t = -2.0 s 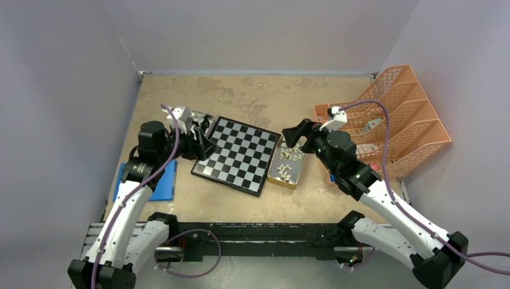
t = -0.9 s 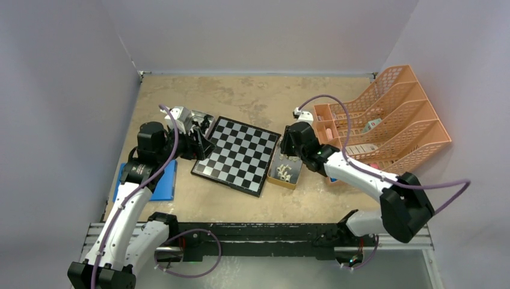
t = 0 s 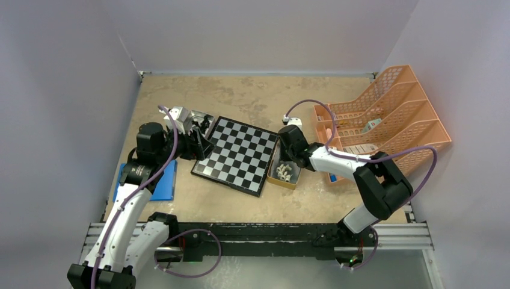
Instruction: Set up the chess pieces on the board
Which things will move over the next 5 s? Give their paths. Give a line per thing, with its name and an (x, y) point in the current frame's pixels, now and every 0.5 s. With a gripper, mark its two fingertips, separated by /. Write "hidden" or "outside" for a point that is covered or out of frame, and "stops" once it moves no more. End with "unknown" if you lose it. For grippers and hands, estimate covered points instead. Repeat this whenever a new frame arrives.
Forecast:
robot's right gripper: (281, 153)/(285, 153) (282, 153)/(283, 153) (281, 153)/(284, 152) (280, 154)/(283, 153) (282, 152)/(282, 152) (280, 138)/(281, 138) (266, 130)/(267, 130) stops

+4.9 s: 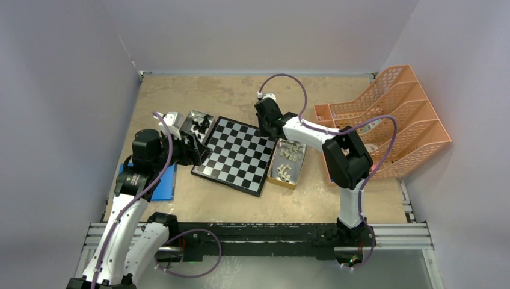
robot's right gripper: (265, 131)/(266, 131) (263, 132)/(268, 131) (262, 128)/(269, 127) (278, 134)/(282, 133) (280, 145)/(284, 144) (280, 150)/(283, 149) (282, 149)/(284, 149) (282, 134)/(284, 134) (272, 130)/(274, 130) (272, 136)/(273, 136) (272, 135)/(274, 134)

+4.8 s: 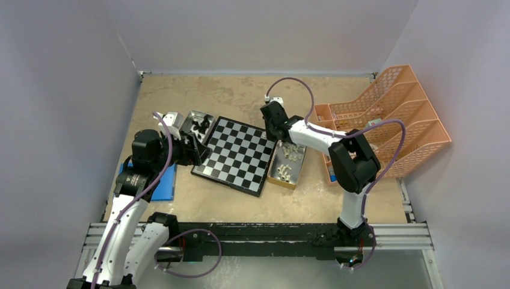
robot's right gripper: (272, 135)/(274, 134) (272, 134)/(275, 134) (272, 134)/(275, 133) (271, 132)/(275, 132) (279, 131)/(284, 131) (284, 147)/(289, 146) (283, 153)/(288, 152) (283, 152)/(286, 152) (285, 149)/(288, 149) (283, 155)/(288, 155) (284, 154)/(287, 154)

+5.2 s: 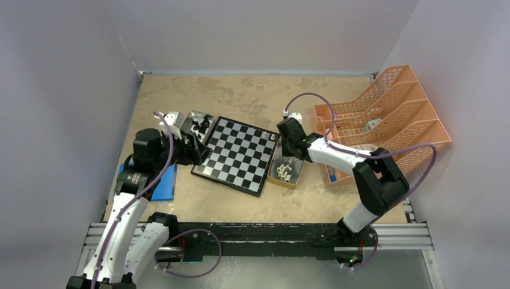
tall white chess piece: hidden (280, 146) (264, 136) (256, 136) (255, 137) (254, 135) (254, 137) (254, 137) (254, 137) hidden hidden
robot's left gripper: (194, 147)/(211, 150) (206, 149)/(219, 150) (222, 136)/(230, 135) (231, 131)/(236, 129) (242, 128)/(245, 126) (252, 128)/(254, 128) (256, 130)/(257, 130) (255, 132)/(256, 132) (253, 129)/(255, 129) (242, 114)/(245, 114) (244, 115)/(246, 115)
robot's right gripper: (286, 150)/(289, 150) (281, 138)/(285, 138) (263, 140)/(266, 139) (256, 139)/(259, 137) (256, 140)/(258, 138) (254, 139)/(257, 136) (254, 138)/(256, 136) (254, 139)/(256, 137) (251, 142)/(263, 133) (262, 141)/(279, 132) (272, 141)/(291, 133)

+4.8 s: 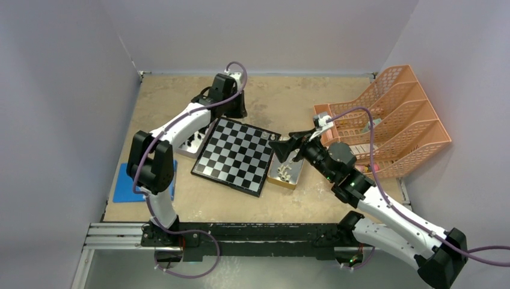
robot's left gripper: (243, 114)/(246, 114) (246, 119)/(248, 119) (254, 123)/(257, 124) (255, 126)/(257, 127) (248, 123)/(250, 123) (244, 121)/(246, 121) (238, 128)/(246, 128) (232, 99)/(249, 102) (219, 140)/(235, 146) (210, 146)/(226, 153) (208, 147)/(225, 153)
robot's right gripper: (270, 141)/(288, 133) (273, 143)/(291, 135) (277, 143)/(295, 135) (277, 143)/(296, 136) (276, 143)/(295, 136) (277, 143)/(296, 136) (275, 144)/(294, 137) (271, 142)/(291, 139) (284, 142)/(292, 142) (283, 144)/(287, 144) (284, 146)/(288, 146)

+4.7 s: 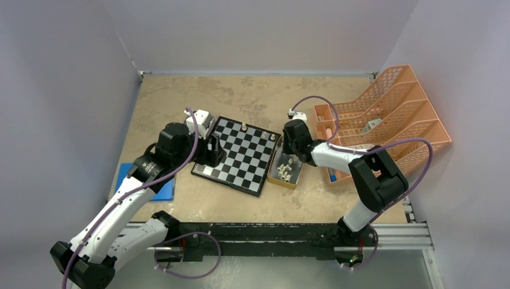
robot's left gripper: (209, 146)/(225, 153) (207, 147)/(224, 153) (205, 146)/(223, 152) (203, 145)/(221, 151) stops
robot's right gripper: (283, 146)/(287, 145) (284, 148)/(288, 148) (287, 147)/(288, 147) (276, 130)/(277, 130) (266, 138)/(268, 138) (268, 139)/(269, 139) (268, 139)/(270, 138) (269, 141)/(271, 141) (267, 140)/(272, 140) (269, 130)/(274, 129) (281, 147)/(286, 147)

